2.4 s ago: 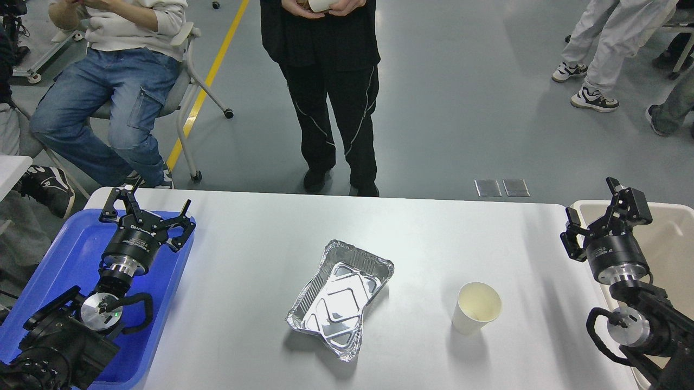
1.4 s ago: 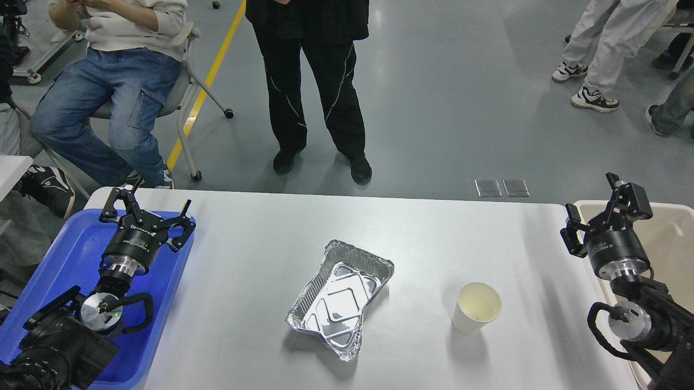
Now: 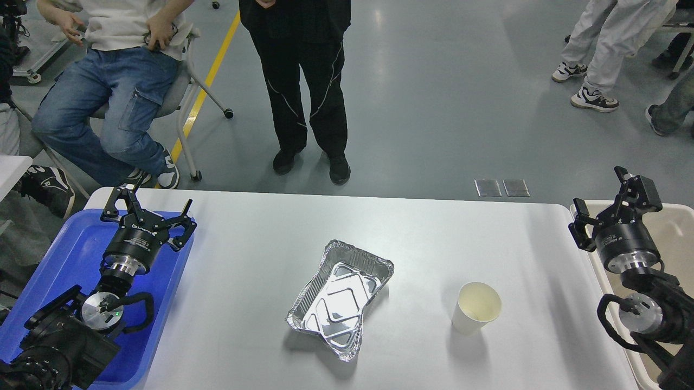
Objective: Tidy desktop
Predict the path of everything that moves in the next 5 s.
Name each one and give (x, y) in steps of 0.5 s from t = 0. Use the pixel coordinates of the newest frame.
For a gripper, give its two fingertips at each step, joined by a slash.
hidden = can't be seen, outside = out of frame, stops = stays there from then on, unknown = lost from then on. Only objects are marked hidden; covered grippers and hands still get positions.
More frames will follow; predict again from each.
robot's right gripper: (624, 166)/(584, 194) (622, 159)/(584, 189) (613, 143)/(584, 178) (597, 124)/(571, 159) (552, 132)/(540, 162) (493, 176)/(507, 193) (463, 225)/(488, 218) (455, 260)/(480, 240) (453, 279)/(477, 255) (460, 290)/(484, 264) (463, 297)/(486, 271)

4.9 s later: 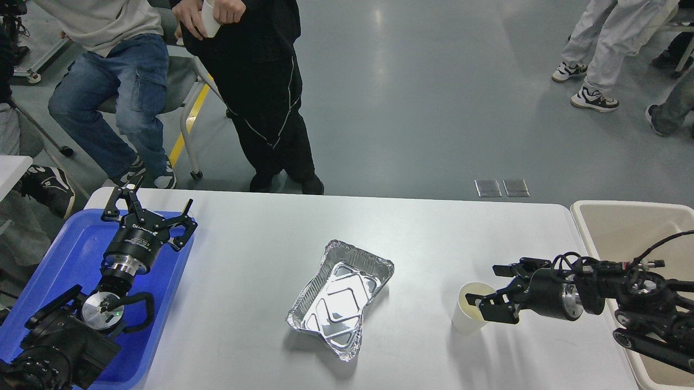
white paper cup: (476, 308) (476, 308) (474, 308) (471, 296) (473, 269) (481, 229) (490, 206) (495, 195) (504, 186) (548, 158) (603, 145)
robot's right gripper: (460, 297)/(484, 270) (466, 293)/(482, 275) (469, 290)/(469, 290) (469, 284)/(469, 284) (469, 254)/(469, 254) (480, 210)/(480, 210) (492, 180)/(492, 180) (494, 176)/(494, 176) (505, 167)/(505, 167) (547, 140)/(547, 140) (626, 127)/(626, 127)

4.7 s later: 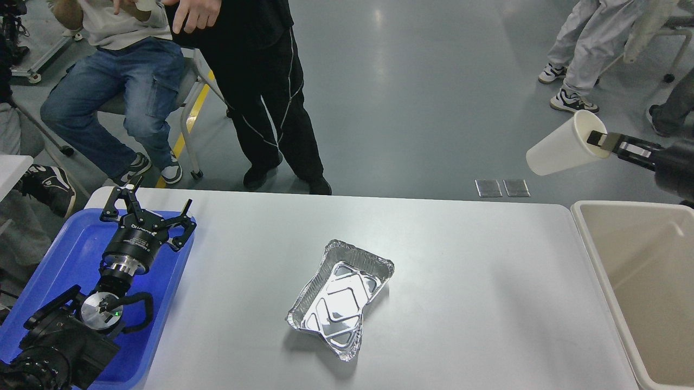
white paper cup: (568, 144) (634, 146) (666, 187) (682, 230) (675, 264) (673, 279) (671, 282) hidden hidden hidden hidden
robot's right gripper: (579, 131)/(579, 131) (655, 141)/(655, 141) (692, 189)/(692, 189) outside outside outside outside outside outside outside (661, 198)/(637, 234)

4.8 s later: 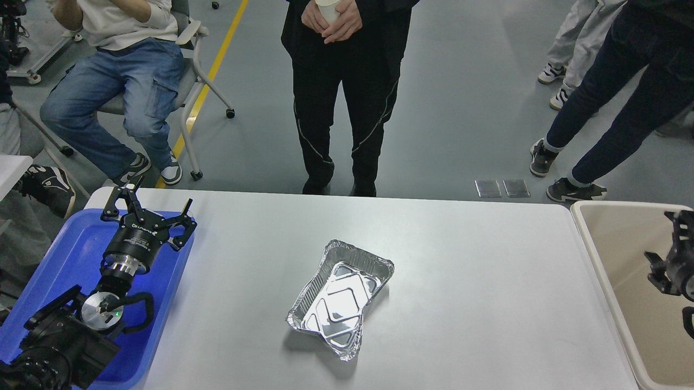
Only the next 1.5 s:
robot's right gripper: (680, 214)/(664, 252) (620, 167)/(584, 199) (583, 164)/(544, 192) (581, 176)/(543, 201)

